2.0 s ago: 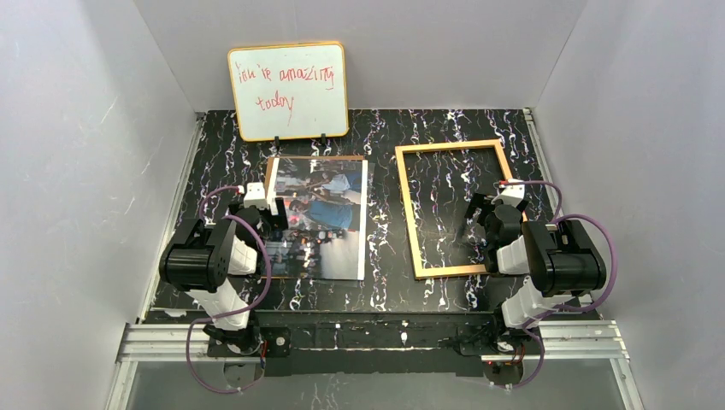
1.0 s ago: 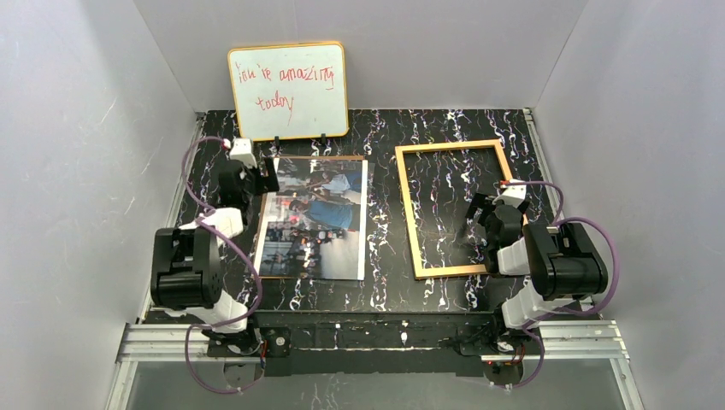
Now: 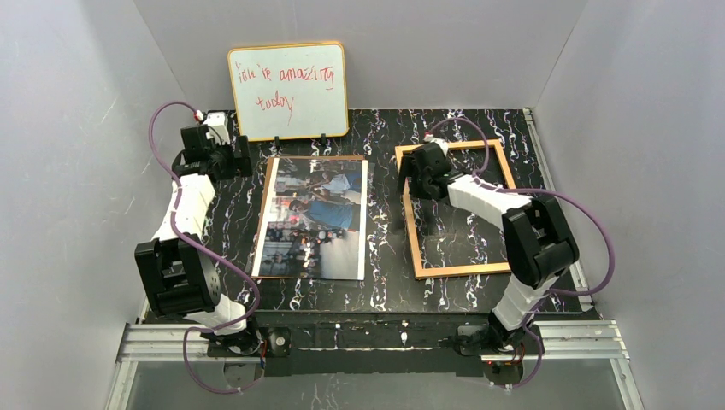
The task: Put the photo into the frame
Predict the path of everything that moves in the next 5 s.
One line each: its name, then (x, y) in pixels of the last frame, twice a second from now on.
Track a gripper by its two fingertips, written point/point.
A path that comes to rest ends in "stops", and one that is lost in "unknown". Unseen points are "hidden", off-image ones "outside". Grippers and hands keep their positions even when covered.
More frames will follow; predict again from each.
wooden picture frame: (461, 207) (461, 207) (460, 208) (428, 197) (388, 188) (372, 184) (377, 182) (381, 180) (400, 182) (427, 186) (448, 189)
robot's left gripper: (217, 169)/(250, 165) (215, 178)/(248, 175) (227, 188)/(258, 186) (240, 186)/(269, 184) (250, 179)/(276, 175) (269, 164)/(295, 163) (315, 138)/(344, 144) (347, 126)/(377, 135) (367, 127)/(397, 140) (358, 152)/(386, 167) (349, 173)/(374, 191)
robot's right gripper: (402, 190)/(429, 194) (402, 208)/(426, 208) (405, 210)/(411, 210) (374, 191)/(380, 192) (344, 167)/(350, 169) (336, 146)/(340, 150) (364, 142)/(366, 149) (382, 141)/(393, 161) (408, 136)/(419, 157) (428, 148)/(442, 157) (463, 174)/(475, 178)

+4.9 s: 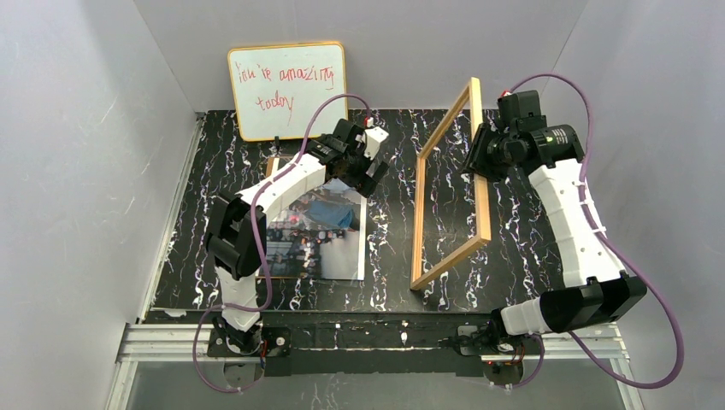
wooden picture frame: (450, 188) (437, 193) (425, 198) (412, 202) (408, 208) (408, 213) (408, 216) (408, 216) (409, 216) (417, 215) (421, 214)
printed photo: (313, 217) (312, 217) (312, 216) (300, 214) (294, 213) stops
brown backing board: (310, 215) (310, 215) (309, 215) (299, 213) (294, 212) stops
clear plastic sheet: (313, 217) (312, 217) (312, 216) (300, 214) (294, 213) stops
robot's left gripper: (349, 172)/(374, 191) (353, 178)/(377, 197) (346, 173)/(370, 193) (323, 182)/(346, 202) (311, 185)/(335, 204) (313, 183)/(336, 203) (313, 187)/(336, 206) (272, 186)/(300, 200) (236, 213)/(265, 223) stops
robot's right gripper: (459, 172)/(470, 176) (478, 191)/(486, 193) (464, 197)/(472, 198) (457, 210)/(464, 210) (465, 229)/(472, 228) (462, 231)/(472, 230) (455, 226)/(474, 226) (367, 192)/(391, 193) (341, 216)/(361, 213) (356, 218)/(373, 217) (361, 216)/(380, 216)

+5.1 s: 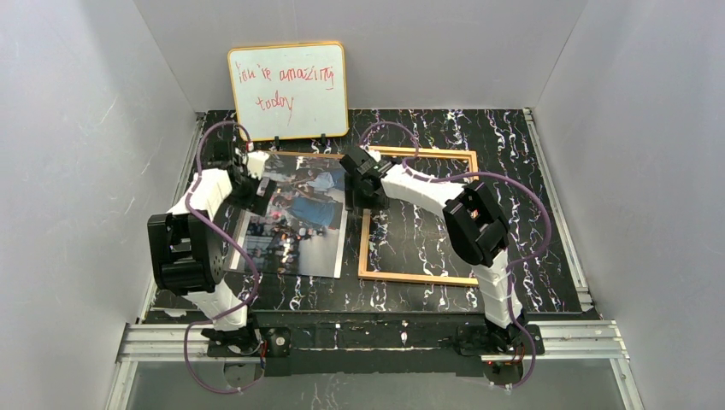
robot's left gripper: (236, 203)/(265, 214) (206, 183)/(237, 187) (214, 210)/(244, 212) (223, 197)/(253, 202) (236, 206)/(264, 214) stops
robot's right gripper: (353, 210)/(376, 209) (310, 177)/(335, 179) (321, 201)/(344, 202) (338, 181)/(361, 186) (338, 165)/(357, 173) (331, 166)/(350, 170) (316, 171)/(336, 171) (315, 167)/(330, 165) (315, 165)/(333, 163) (311, 171)/(331, 167) (301, 175)/(323, 167)

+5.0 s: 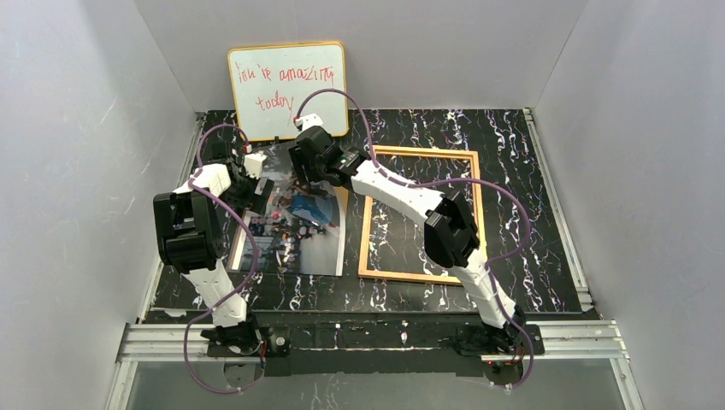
wooden picture frame: (421, 214) (421, 214) (421, 214) (421, 214) (422, 214) (432, 217) stops
robot's left gripper: (237, 204)/(264, 214) (237, 205)/(264, 214) (237, 205)/(264, 214) (237, 205)/(264, 214) (236, 206)/(262, 215) (221, 216)/(247, 225) (223, 222)/(248, 232) stops
robot's right gripper: (301, 175)/(323, 167) (299, 181)/(321, 169) (305, 186)/(327, 172) (308, 185)/(330, 170) (339, 193)/(363, 189) (339, 227)/(364, 230) (327, 263)/(348, 268) (319, 279)/(338, 282) (319, 279)/(337, 283) (313, 270)/(329, 274) (310, 261)/(326, 265)

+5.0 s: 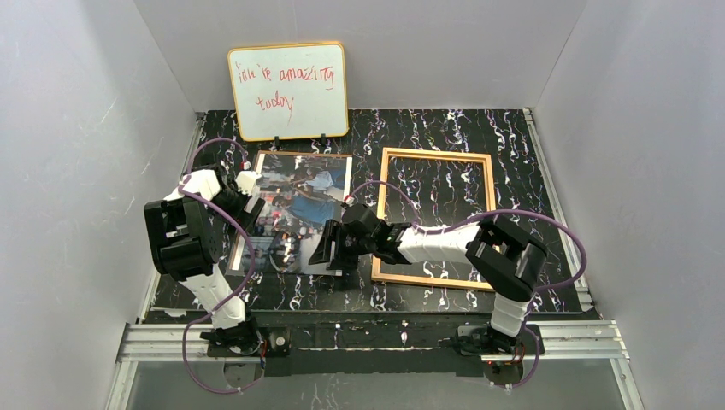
clear plastic sheet: (294, 213) (294, 212) (294, 210) (295, 209) (313, 205) (397, 218) (397, 219) (397, 219) (397, 219) (398, 217) (402, 212)
robot's left gripper: (227, 222)/(252, 234) (228, 221)/(252, 234) (230, 223)/(253, 235) (230, 223)/(253, 235) (230, 192)/(255, 206) (287, 206)/(307, 226) (285, 216)/(304, 237) (300, 203)/(320, 224) (311, 208)/(329, 229) stops
robot's right gripper: (310, 261)/(327, 266) (319, 249)/(332, 255) (327, 230)/(335, 237) (328, 233)/(328, 233) (355, 211)/(355, 211) (433, 256)/(434, 256) (433, 232)/(463, 246) (442, 225)/(466, 242) (432, 249)/(452, 267) (422, 248)/(432, 266) (427, 236)/(428, 238)

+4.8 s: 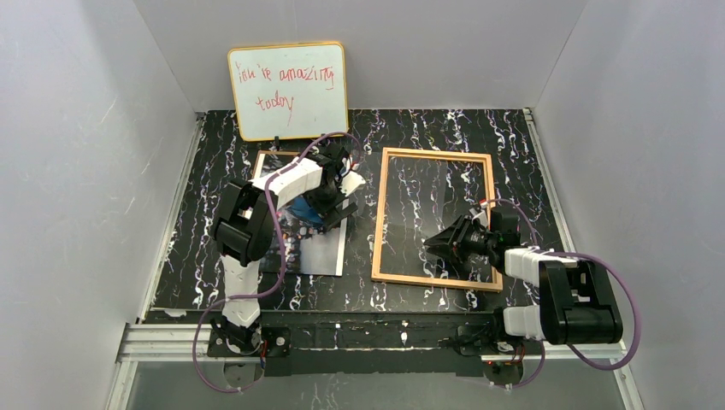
wooden picture frame: (436, 217) (436, 217) (436, 217) (436, 217) (436, 217) (430, 218) (403, 219) (375, 219) stops
printed photo: (294, 213) (294, 213) (294, 213) (294, 213) (294, 213) (294, 213) (282, 214) (266, 217) stops
brown backing board: (292, 212) (292, 212) (292, 212) (292, 212) (292, 212) (292, 212) (280, 213) (265, 214) stops
clear plastic sheet: (399, 215) (408, 206) (420, 196) (436, 193) (442, 195) (434, 194) (403, 194) (371, 196) (358, 196) (351, 199) (358, 220)
robot's left gripper: (312, 207)/(330, 230) (314, 206)/(332, 229) (323, 199)/(341, 221) (345, 188)/(367, 205) (366, 187)/(388, 199) (366, 192)/(382, 203) (335, 196)/(352, 206) (302, 197)/(321, 210) (281, 155)/(310, 165) (218, 172)/(250, 169) (250, 194)/(279, 200)
robot's right gripper: (425, 242)/(428, 248) (432, 225)/(432, 225) (437, 220)/(437, 220) (467, 182)/(467, 182) (467, 190)/(467, 190) (459, 196)/(459, 196) (445, 205)/(445, 205) (406, 214)/(406, 214) (392, 191)/(392, 191) (358, 177)/(358, 177) (389, 258)/(389, 258)

